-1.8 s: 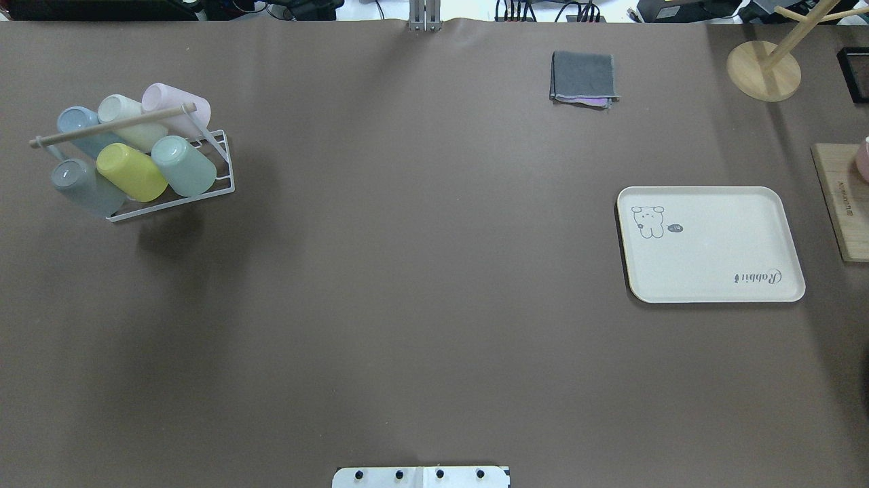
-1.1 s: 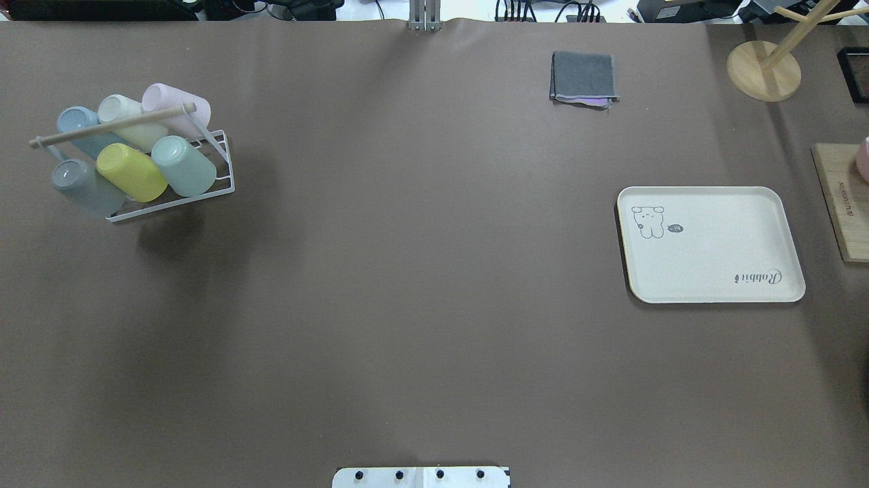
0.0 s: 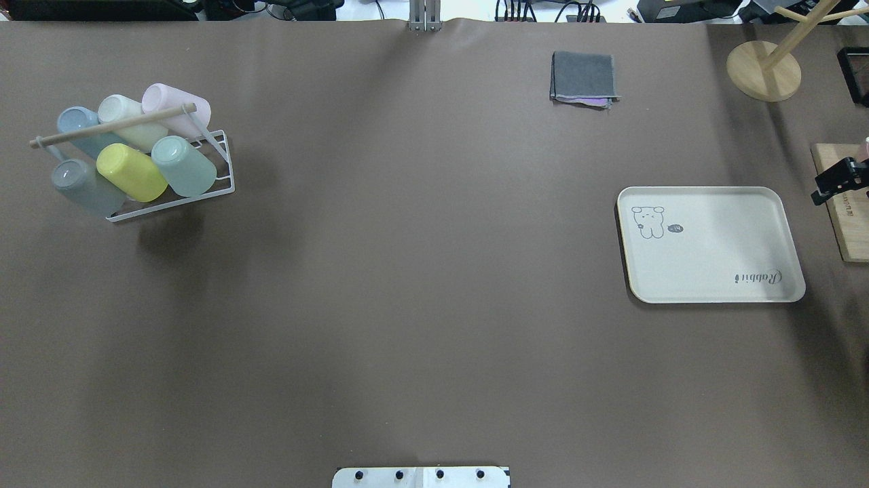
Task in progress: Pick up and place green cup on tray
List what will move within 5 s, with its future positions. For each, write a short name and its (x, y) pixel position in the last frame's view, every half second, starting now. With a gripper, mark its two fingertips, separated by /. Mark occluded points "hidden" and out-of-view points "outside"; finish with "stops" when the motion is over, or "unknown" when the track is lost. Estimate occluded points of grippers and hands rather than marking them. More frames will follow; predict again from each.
robot's left gripper: outside outside (59, 145)/(108, 184) (130, 152)/(159, 213) (186, 159)/(185, 220) (214, 155)/(186, 200) (203, 162)/(161, 196) (210, 169)/(164, 199) (215, 168)/(168, 194) (214, 165)/(164, 188) (213, 162)/(162, 184)
robot's right gripper: (814, 203)/(865, 201) (791, 226)/(840, 222) (769, 236)/(818, 235) (773, 244)/(819, 244) (778, 249)/(816, 249) (784, 253)/(811, 254) (785, 253)/(807, 253) (788, 252)/(801, 253) (791, 251)/(795, 251) (787, 243)/(791, 243) (785, 230)/(788, 230)

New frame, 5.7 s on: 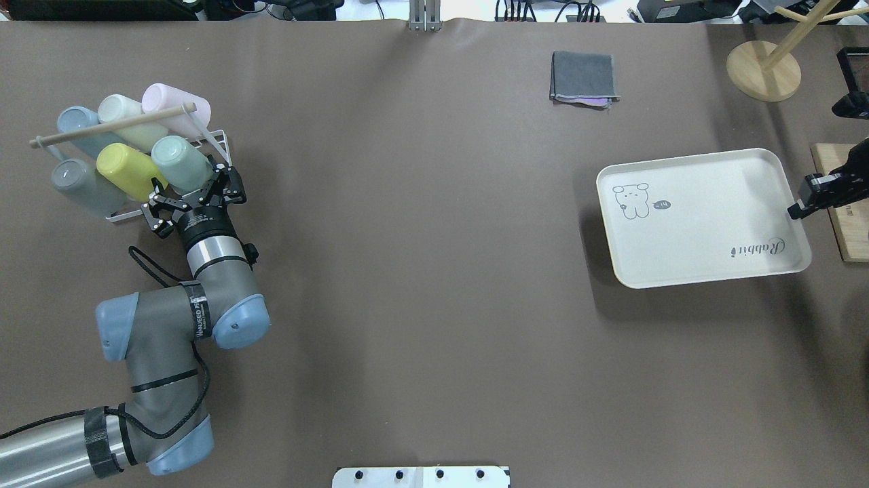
green cup: (183, 165) (180, 163) (179, 162) (162, 149) (127, 124) (94, 100) (133, 102) (175, 108) (260, 175) (346, 223) (385, 227)
white rabbit tray: (703, 218) (655, 190) (579, 190) (505, 208) (450, 227) (395, 247) (389, 252) (383, 258) stops
robot's left gripper: (209, 159)/(159, 180) (203, 154)/(153, 175) (208, 147)/(158, 168) (196, 143)/(159, 160) (167, 116)/(128, 134) (120, 77)/(77, 98) (128, 52)/(103, 81) (189, 79)/(190, 114) (268, 155)/(289, 194) (347, 206)/(368, 245) (392, 213)/(412, 249)
robot's right gripper: (789, 216)/(791, 216) (754, 188)/(756, 189) (667, 191)/(669, 192) (588, 217)/(590, 217) (527, 240)/(529, 240) (483, 255)/(486, 255) (467, 262)/(469, 262) (463, 256)/(488, 259) (521, 214)/(567, 218) (629, 218)/(675, 216) (746, 228)/(790, 220)

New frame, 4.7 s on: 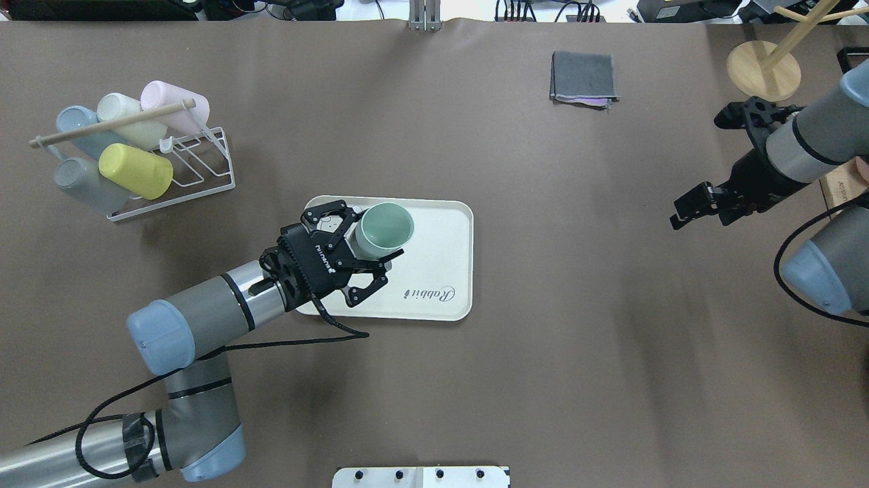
green cup: (382, 232) (388, 224) (397, 217) (400, 218) (409, 230) (411, 237) (411, 241) stops
robot's left gripper: (379, 211)/(400, 249) (388, 211)/(408, 244) (393, 207)/(414, 235) (399, 210)/(420, 238) (406, 221)/(426, 249) (408, 225)/(428, 253) (407, 231)/(427, 260) (403, 230)/(425, 263) (395, 229)/(420, 266) (390, 218)/(418, 261) (358, 149)/(395, 191)
robot's right gripper: (673, 225)/(718, 221) (800, 225)/(846, 215) outside outside outside outside stops

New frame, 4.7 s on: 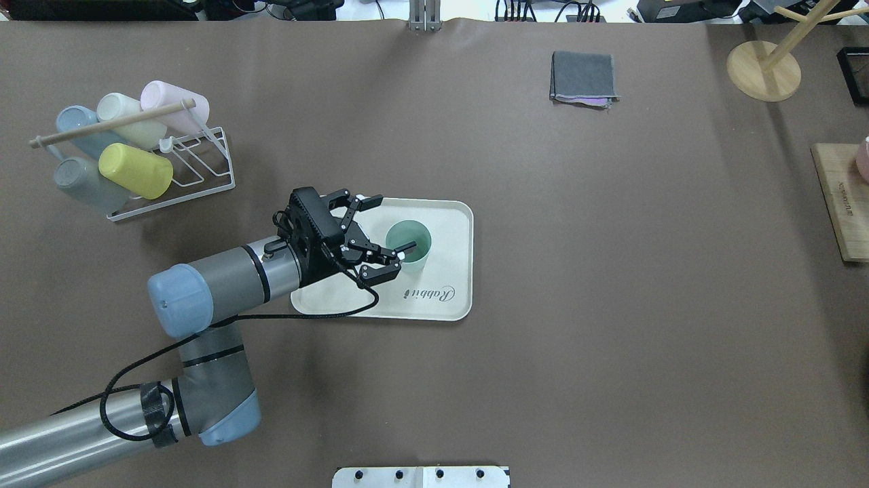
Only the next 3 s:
robot's left gripper: (383, 198)/(414, 241) (330, 119)/(370, 159) (181, 17)/(234, 52) outside/(36, 56) outside outside outside

